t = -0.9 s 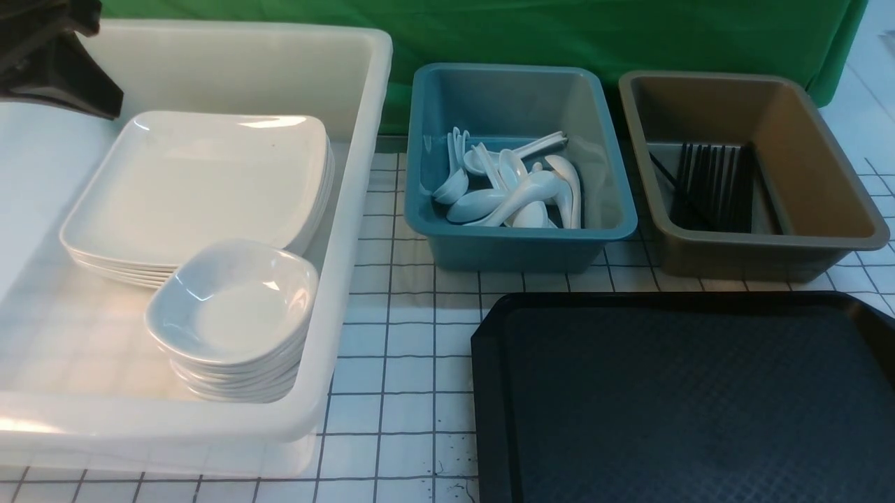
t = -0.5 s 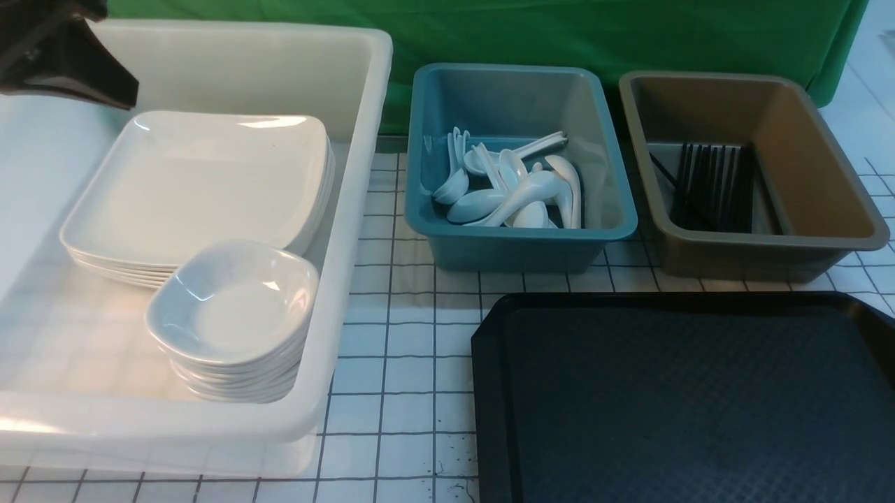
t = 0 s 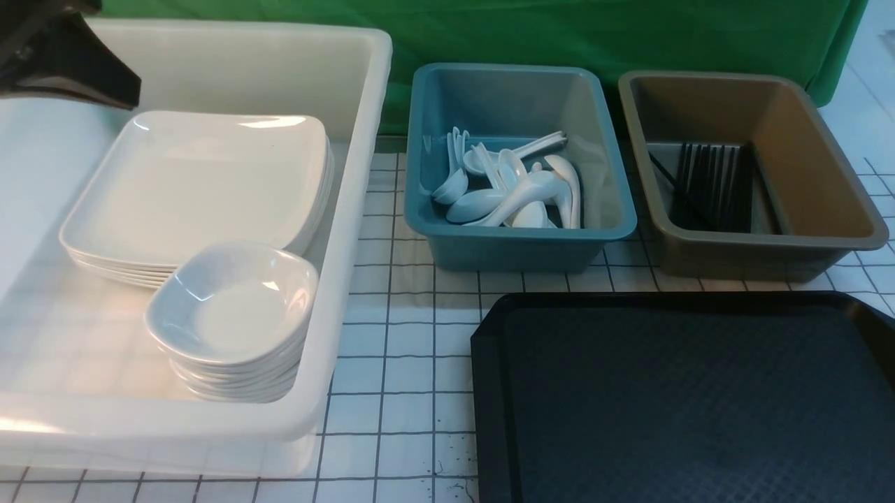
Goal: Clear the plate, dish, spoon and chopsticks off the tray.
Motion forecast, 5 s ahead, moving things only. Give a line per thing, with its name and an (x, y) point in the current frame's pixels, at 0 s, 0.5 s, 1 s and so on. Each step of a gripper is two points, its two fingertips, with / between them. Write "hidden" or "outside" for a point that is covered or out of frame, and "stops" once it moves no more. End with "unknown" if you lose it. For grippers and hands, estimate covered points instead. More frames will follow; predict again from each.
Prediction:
robot's left gripper: (131, 90)/(131, 90) (93, 174)/(94, 173) (98, 193)/(99, 193) (109, 186)/(110, 186) (126, 258)/(127, 258) (76, 376)/(77, 376) outside outside (19, 441)/(21, 441) stops

